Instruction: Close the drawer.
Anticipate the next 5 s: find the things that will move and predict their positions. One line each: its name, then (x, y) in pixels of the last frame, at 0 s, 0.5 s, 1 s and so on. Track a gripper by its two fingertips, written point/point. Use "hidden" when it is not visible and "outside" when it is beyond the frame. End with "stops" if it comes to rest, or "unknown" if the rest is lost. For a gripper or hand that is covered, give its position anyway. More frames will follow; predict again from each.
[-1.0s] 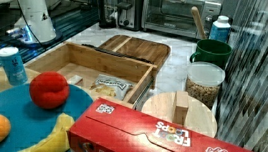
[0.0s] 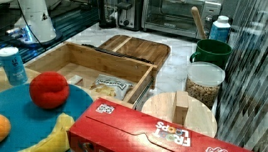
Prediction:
wooden drawer with black handle: (95, 76) (95, 76) (95, 76) (95, 76) (95, 76) (95, 76) (90, 80) (84, 85) (77, 92) (66, 101) (55, 110)
black robot gripper: outside outside (128, 22)/(130, 22) (125, 31)/(127, 31) (123, 40)/(125, 40) (121, 49)/(123, 49) (116, 55)/(118, 55) (110, 60)/(113, 60) (105, 67)/(107, 67) (99, 76)/(102, 76) (94, 85)/(96, 85)

